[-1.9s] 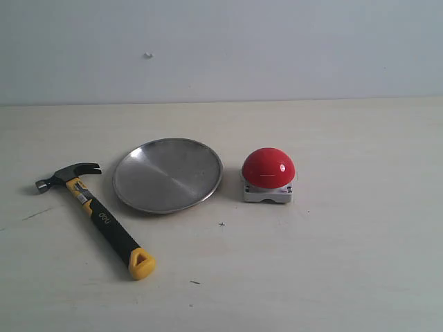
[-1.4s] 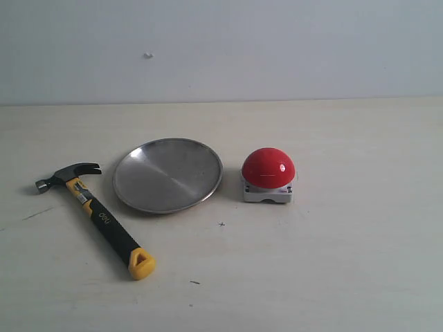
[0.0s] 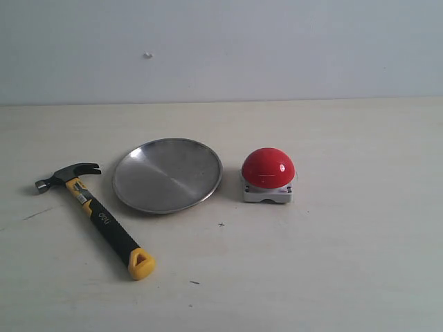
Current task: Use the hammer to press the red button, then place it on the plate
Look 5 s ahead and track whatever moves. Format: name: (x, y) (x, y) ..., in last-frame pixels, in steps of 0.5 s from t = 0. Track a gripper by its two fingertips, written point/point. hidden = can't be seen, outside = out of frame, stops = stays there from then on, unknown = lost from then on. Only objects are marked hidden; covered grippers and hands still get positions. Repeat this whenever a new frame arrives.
robot's left gripper: outside outside outside outside outside outside (68, 200)/(69, 199) (95, 220)/(95, 220) (103, 164)/(103, 163) (79, 118)/(79, 118) (61, 148)/(61, 148)

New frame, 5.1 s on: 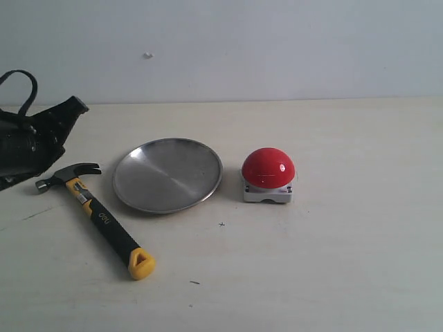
robot's left gripper: (57, 148)/(58, 148) (68, 160)/(69, 159) (82, 165)/(83, 165) (134, 175)/(134, 174) (136, 149)/(137, 149) (6, 47)/(7, 47) outside outside outside (29, 97)/(29, 97) (27, 38)/(27, 38)

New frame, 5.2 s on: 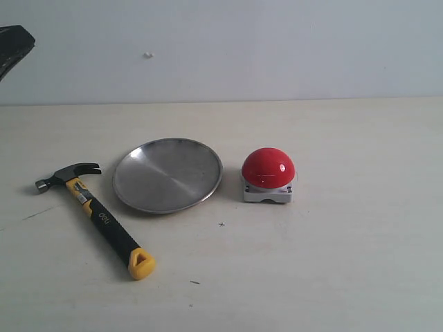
robot's left gripper: (27, 31)/(27, 31) outside (25, 92)/(26, 91) (37, 99)/(37, 98) (55, 139)/(55, 138) (77, 143)/(77, 143) (76, 179)/(76, 178) (59, 183)/(59, 183) (52, 172)/(78, 146) (56, 188)/(81, 163) (69, 192)/(93, 169)

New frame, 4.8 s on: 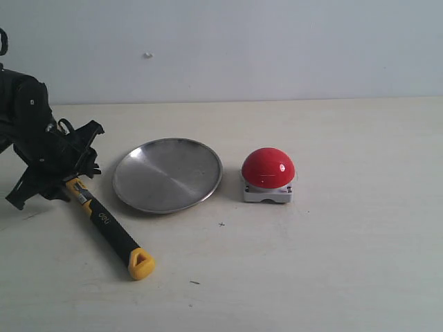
black and yellow claw hammer: (99, 218) (99, 218) (99, 218) (99, 218) (99, 218) (105, 213) (109, 211) (108, 212) (106, 213) (74, 228) (48, 243)
robot's left gripper: (67, 197)/(91, 173) (66, 194)/(92, 173) (64, 197)/(89, 176) (69, 203)/(92, 183) (67, 200)/(88, 181) (73, 196)/(87, 184) (73, 196)/(87, 183) (73, 196)/(87, 183) (74, 195)/(88, 182) (53, 193)/(73, 188) (35, 205)/(56, 201)

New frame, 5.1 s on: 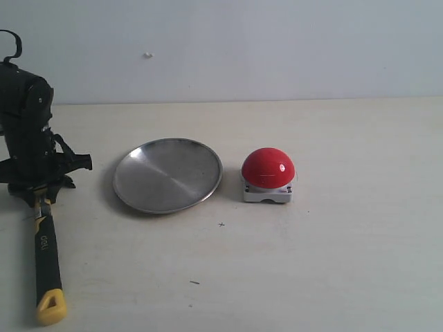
black and yellow claw hammer: (44, 246) (42, 248) (33, 251) (24, 253) (15, 258) (7, 264) (10, 259) (29, 248) (66, 238) (107, 222) (152, 197)
robot's left gripper: (33, 206)/(54, 202) (30, 208)/(51, 205) (27, 208)/(49, 206) (27, 207)/(48, 206) (24, 211)/(46, 210) (21, 213)/(43, 213) (29, 213)/(50, 211) (44, 187)/(64, 184) (69, 188)/(87, 184) (110, 159)/(124, 151) (137, 135)/(147, 124)

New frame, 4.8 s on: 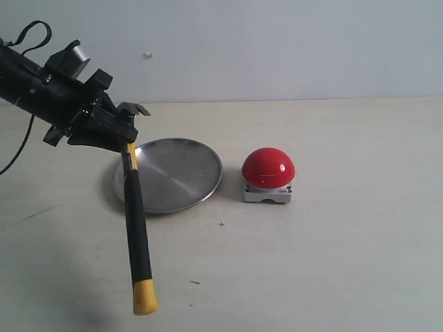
black and yellow claw hammer: (136, 209) (176, 178) (206, 180) (215, 180) (217, 178) (218, 174) (219, 167) (221, 166) (224, 170) (224, 169) (227, 168)
robot's left gripper: (126, 148)/(138, 138) (160, 119)/(168, 107) (189, 118)/(198, 106) (198, 120)/(206, 108) (199, 116)/(207, 104) (199, 116)/(207, 104) (197, 109)/(206, 96) (197, 114)/(206, 101) (199, 120)/(207, 107) stops
robot's right gripper: outside outside outside outside outside (346, 185)/(352, 184) (256, 190)/(288, 181) (232, 208)/(266, 190) (225, 225)/(259, 206) (211, 223)/(244, 206) (221, 225)/(233, 219)

